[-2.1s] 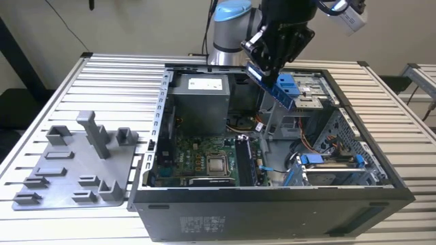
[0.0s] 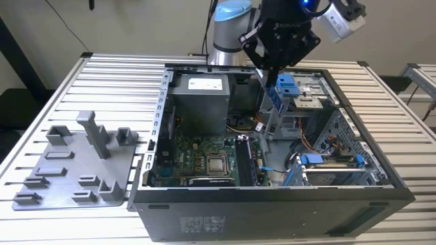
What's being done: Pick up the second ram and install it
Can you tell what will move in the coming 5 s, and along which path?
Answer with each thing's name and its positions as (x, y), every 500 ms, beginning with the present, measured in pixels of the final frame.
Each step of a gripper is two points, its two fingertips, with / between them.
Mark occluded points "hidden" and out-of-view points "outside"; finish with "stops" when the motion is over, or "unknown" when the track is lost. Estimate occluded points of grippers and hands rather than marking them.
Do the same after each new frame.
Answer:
blue RAM stick: (270, 89) (270, 90) (269, 90) (269, 91) (269, 91) (269, 94) (268, 96) (268, 99) (268, 102) (267, 104) (267, 106)
gripper: (268, 82)/(267, 83) (269, 83)/(267, 83) (269, 83)/(267, 83) (269, 83)/(267, 83) (269, 83)/(267, 83) (268, 85)/(266, 85) (268, 88)/(266, 88) (267, 91)/(265, 91) (267, 94)/(265, 94) stops

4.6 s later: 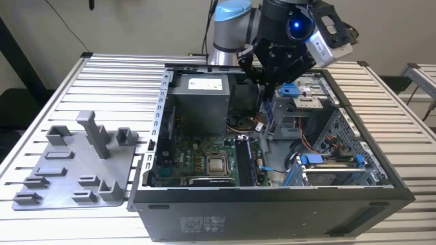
blue RAM stick: (267, 105) (267, 106) (267, 107) (266, 109) (265, 112) (264, 114) (263, 116) (261, 118) (259, 121) (258, 124) (256, 127)
gripper: (266, 96)/(264, 96) (266, 98)/(264, 98) (266, 98)/(264, 98) (265, 100)/(263, 100) (265, 102)/(263, 102) (264, 105)/(262, 105) (262, 106)/(261, 106) (261, 107)/(259, 107) (259, 110)/(257, 110) (257, 112)/(255, 112) (256, 115)/(254, 115)

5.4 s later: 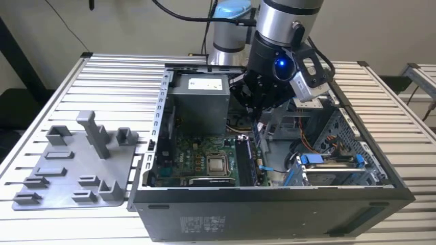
blue RAM stick: (255, 129) (254, 132) (253, 134) (253, 134) (252, 137) (251, 140) (250, 143) (249, 145) (248, 148) (247, 150) (247, 153)
gripper: (254, 117)/(253, 117) (253, 120)/(251, 120) (253, 121)/(251, 121) (253, 122)/(251, 122) (252, 124)/(250, 124) (252, 127)/(250, 127) (251, 130)/(249, 130) (250, 133)/(248, 133) (250, 136)/(248, 136) (249, 139)/(247, 139) (247, 142)/(246, 142)

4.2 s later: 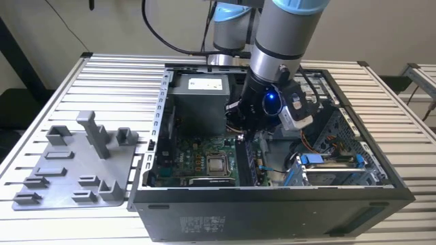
blue RAM stick: (248, 149) (247, 151) (246, 154) (246, 156) (245, 158) (245, 160) stops
gripper: (249, 137)/(248, 137) (248, 141)/(247, 140) (247, 144)/(246, 144) (247, 147)/(245, 147) (246, 149)/(245, 149) (246, 151)/(244, 151) stops

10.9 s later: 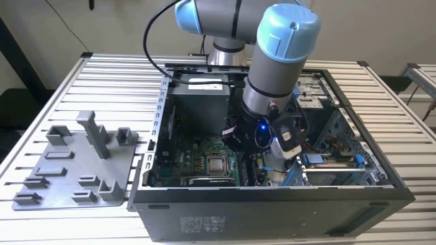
blue RAM stick: (245, 167) (245, 168) (245, 166) (246, 161) stops
gripper: (245, 158)/(244, 158) (245, 158)/(244, 158) (247, 158)/(242, 158) (248, 153)/(243, 153) (249, 150)/(244, 150) stops

